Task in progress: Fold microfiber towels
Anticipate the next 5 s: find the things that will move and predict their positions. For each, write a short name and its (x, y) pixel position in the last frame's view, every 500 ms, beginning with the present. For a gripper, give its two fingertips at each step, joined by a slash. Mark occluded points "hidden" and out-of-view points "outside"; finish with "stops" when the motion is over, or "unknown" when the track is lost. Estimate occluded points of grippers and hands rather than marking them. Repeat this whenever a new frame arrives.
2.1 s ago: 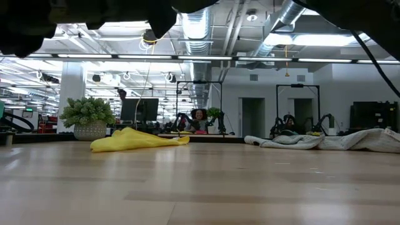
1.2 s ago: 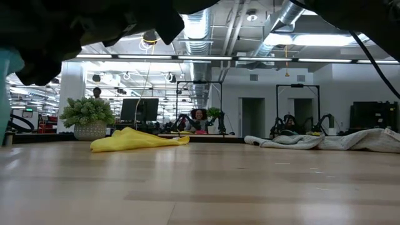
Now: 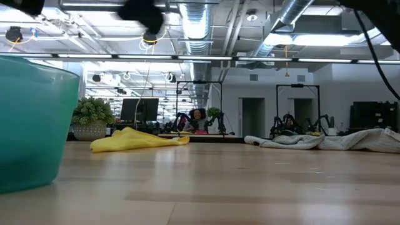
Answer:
yellow microfiber towel: (134, 141) (134, 141) (134, 141) (134, 141) (134, 141) (134, 141) (134, 141) (134, 141) (134, 141) (134, 141) (147, 134)
robot's left gripper: outside outside outside outside outside outside (150, 34)/(156, 28) (158, 78)/(163, 76) (177, 127)/(183, 127) (173, 145)/(179, 146) (181, 122)/(181, 122)
robot's right gripper: outside/(123, 13) outside outside outside outside outside outside (279, 2)/(287, 8) (281, 8)/(289, 12) (284, 9)/(291, 12) (269, 18)/(275, 22)

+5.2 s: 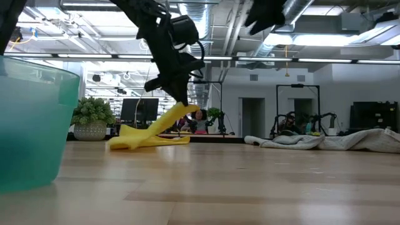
yellow microfiber towel: (152, 131) (160, 129) (160, 130) (160, 130) (176, 117) (198, 96) (203, 82) (206, 97) (212, 107) (213, 111) (216, 119)
robot's left gripper: (186, 106)/(186, 106) (186, 99)/(186, 99) (185, 99)/(185, 99) (185, 99)/(185, 99) (185, 78)/(185, 78) (187, 42)/(187, 42) (179, 29)/(179, 29) (173, 64)/(173, 64) (160, 85)/(160, 85) (140, 85)/(140, 85) (155, 90)/(155, 90)
robot's right gripper: (246, 28)/(251, 36) (218, 68)/(225, 81) (186, 114)/(195, 127) (172, 137)/(180, 147) (204, 112)/(205, 112) (242, 56)/(242, 56) (236, 35)/(236, 35) (244, 68)/(244, 68) (265, 86)/(265, 86) (289, 74)/(289, 74) (271, 99)/(272, 100)

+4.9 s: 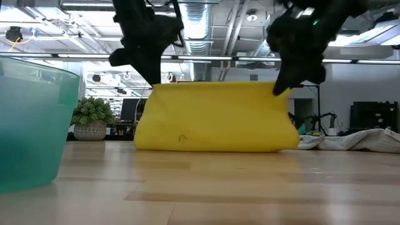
yellow microfiber towel: (216, 118) (216, 125) (217, 129) (216, 132) (215, 136) (209, 139) stops
robot's left gripper: (153, 88)/(153, 88) (166, 96)/(166, 96) (168, 103)/(168, 103) (171, 111)/(171, 111) (167, 124)/(167, 124) (171, 122)/(176, 122) (179, 106)/(187, 105) (186, 87)/(191, 80) (173, 121)/(178, 114) (165, 136)/(170, 131) (163, 140)/(168, 137)
robot's right gripper: (276, 94)/(276, 94) (265, 119)/(266, 119) (262, 113)/(262, 113) (266, 125)/(266, 125) (263, 131)/(265, 131) (259, 129)/(266, 131) (248, 110)/(256, 113) (244, 113)/(248, 115) (249, 139)/(253, 139) (250, 127)/(251, 127) (242, 122)/(243, 123)

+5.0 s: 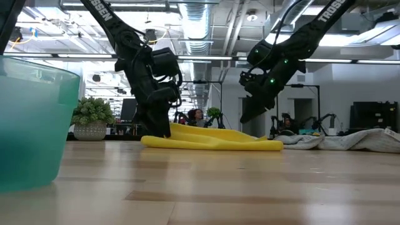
robot's left gripper: (163, 140)/(168, 137) (163, 140)/(169, 138) (163, 141)/(169, 138) (162, 141)/(168, 139) (163, 141)/(168, 139) (163, 141)/(168, 139) (162, 141)/(168, 139) (162, 141)/(168, 139) (160, 141)/(165, 140) (158, 142)/(163, 141) (152, 151)/(157, 151)
robot's right gripper: (242, 122)/(243, 123) (243, 135)/(246, 136) (245, 133)/(245, 133) (241, 138)/(243, 138) (244, 139)/(245, 139) (249, 136)/(249, 136) (239, 130)/(239, 131) (240, 139)/(240, 139) (243, 138)/(244, 139) (247, 125)/(252, 126) (262, 129)/(263, 132)

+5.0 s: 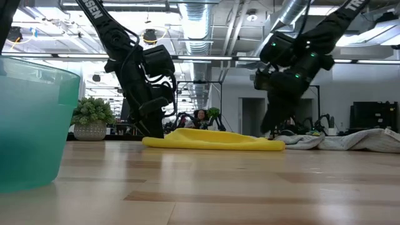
yellow microfiber towel: (212, 141) (214, 141) (215, 142) (217, 142) (217, 142) (219, 137) (223, 122) (223, 94) (212, 111) (221, 121) (229, 130)
robot's left gripper: (152, 151)/(157, 151) (155, 153)/(158, 153) (156, 137)/(159, 135) (160, 113)/(154, 112) (152, 151)/(144, 155) (151, 154)/(147, 157) (151, 112)/(151, 112) (170, 71)/(170, 71) (158, 86)/(158, 86) (139, 99)/(139, 99) (150, 114)/(150, 114)
robot's right gripper: (262, 129)/(263, 132) (280, 152)/(281, 153) (293, 156)/(291, 156) (292, 151)/(289, 151) (291, 150)/(288, 151) (292, 152)/(292, 152) (294, 98)/(294, 98) (270, 61)/(270, 61) (267, 78)/(267, 78) (303, 93)/(303, 93) (313, 116)/(313, 116)

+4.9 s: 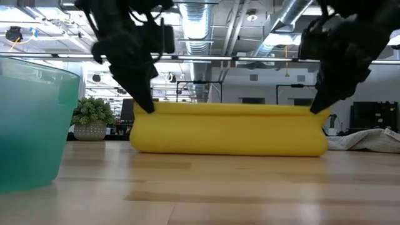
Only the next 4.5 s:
yellow microfiber towel: (229, 129) (227, 134) (226, 138) (219, 140) (219, 140) (221, 143) stops
robot's left gripper: (146, 112)/(146, 112) (154, 120)/(154, 120) (156, 127)/(156, 127) (157, 124)/(160, 124) (170, 90)/(177, 86) (184, 125)/(187, 125) (184, 136)/(186, 136) (204, 122)/(207, 122) (198, 145)/(202, 145) (224, 111)/(228, 109)
robot's right gripper: (315, 111)/(315, 111) (297, 119)/(297, 119) (295, 131)/(295, 132) (283, 118)/(286, 121) (260, 109)/(261, 112) (263, 147)/(264, 148) (250, 107)/(251, 110) (230, 136)/(231, 137) (240, 115)/(243, 119) (300, 122)/(315, 131)

